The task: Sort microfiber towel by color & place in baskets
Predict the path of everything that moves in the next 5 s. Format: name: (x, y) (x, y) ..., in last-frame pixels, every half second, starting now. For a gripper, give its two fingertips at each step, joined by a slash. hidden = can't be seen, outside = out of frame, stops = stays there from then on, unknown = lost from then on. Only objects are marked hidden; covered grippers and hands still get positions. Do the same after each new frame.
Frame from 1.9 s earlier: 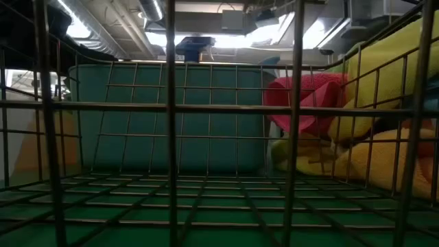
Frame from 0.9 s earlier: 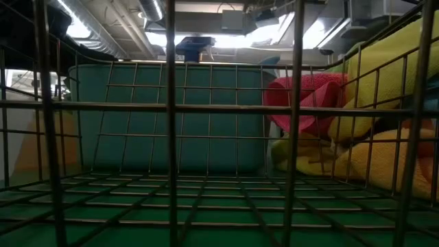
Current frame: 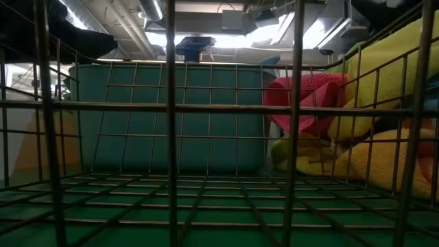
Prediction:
green microfiber towel: (348, 67) (348, 67) (348, 67) (348, 67) (348, 62) (344, 52) (327, 36) (319, 35) (322, 54) (324, 66) (322, 76)
pink microfiber towel: (306, 102) (306, 102) (306, 102) (306, 102) (306, 102) (304, 108) (299, 130) stops
left gripper: (113, 37)/(117, 45) (113, 37)/(117, 45) (113, 37)/(117, 45) (113, 36)/(117, 45) (112, 36)/(117, 45) (112, 35)/(117, 45) (112, 35)/(117, 45) (112, 35)/(117, 45) (112, 25)/(115, 34) (111, 9)/(107, 23) (115, 2)/(91, 29)
right gripper: (354, 3)/(373, 29) (362, 37)/(384, 39) (361, 55)/(381, 55) (365, 55)/(376, 55) (363, 43)/(370, 43) (359, 32)/(366, 32) outside outside (319, 20)/(325, 22) (318, 43)/(324, 44) (316, 56)/(324, 56)

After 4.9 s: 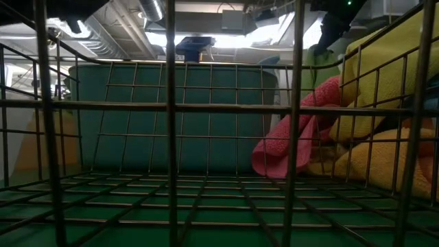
green microfiber towel: (321, 74) (327, 84) hidden hidden hidden hidden hidden hidden hidden hidden hidden
yellow microfiber towel: hidden hidden hidden hidden hidden hidden hidden (144, 33) (145, 19) (164, 32) (191, 38)
left gripper: (110, 0)/(80, 32) (134, 10)/(134, 16) (135, 26)/(135, 32) (132, 37)/(131, 42) (123, 65)/(117, 69) (115, 87)/(105, 89) outside outside outside outside outside
right gripper: (313, 54)/(321, 54) (329, 64)/(338, 66) (342, 72)/(353, 72) stops

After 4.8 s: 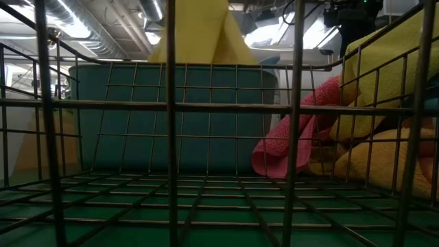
yellow microfiber towel: (199, 36) (177, 41) (155, 54) (150, 88) hidden hidden hidden (148, 84) (160, 53) (174, 21) (177, 22)
left gripper: outside outside outside (157, 10)/(134, 8) (156, 39)/(147, 41) (144, 78)/(133, 78) (141, 88)/(132, 88) (151, 63)/(146, 64) outside outside outside

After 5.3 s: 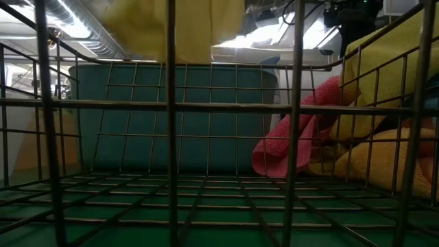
yellow microfiber towel: (176, 25) (206, 45) (215, 67) (222, 71) stops
green microfiber towel: hidden hidden hidden hidden hidden hidden hidden hidden hidden (142, 44) (176, 29)
left gripper: outside (216, 11)/(210, 12) (222, 46)/(216, 49) (219, 40)/(211, 42) outside outside outside (107, 85)/(97, 84) (122, 51)/(116, 51) (141, 19)/(136, 21) outside
right gripper: (342, 73)/(353, 73) (342, 73)/(353, 73) (342, 73)/(353, 73) (342, 73)/(353, 73) (342, 73)/(353, 73) (342, 73)/(353, 73) (342, 73)/(353, 73) (340, 71)/(352, 71) (323, 55)/(341, 55) (302, 36)/(327, 34) outside

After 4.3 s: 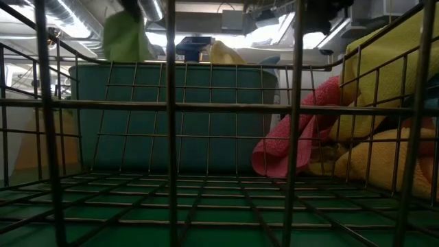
green microfiber towel: (128, 49) (162, 35) (197, 21) (221, 16) (229, 26) (259, 28) (294, 29) (331, 38) (320, 57) hidden hidden
left gripper: (141, 19)/(136, 21) outside outside outside outside outside outside outside outside (178, 25)/(166, 25) (149, 66)/(142, 67)
right gripper: (302, 36)/(327, 34) outside outside outside outside outside outside outside (322, 37)/(328, 41) (323, 39)/(330, 45) (326, 41)/(333, 47)

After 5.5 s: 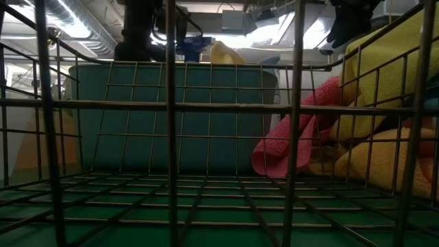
green microfiber towel: hidden hidden hidden (139, 66) (155, 40) (184, 15) (215, 17) (239, 21) (245, 25) (242, 26) (250, 23)
left gripper: (144, 95)/(129, 95) (144, 100)/(132, 100) (134, 95)/(129, 95) (144, 46)/(139, 46) outside outside outside outside outside outside outside
right gripper: (327, 41)/(334, 47) (327, 41)/(334, 47) (327, 41)/(334, 47) (325, 38)/(331, 46) (324, 36)/(330, 45) (322, 32)/(330, 41) (312, 14)/(329, 23) (306, 3)/(328, 12) outside outside outside

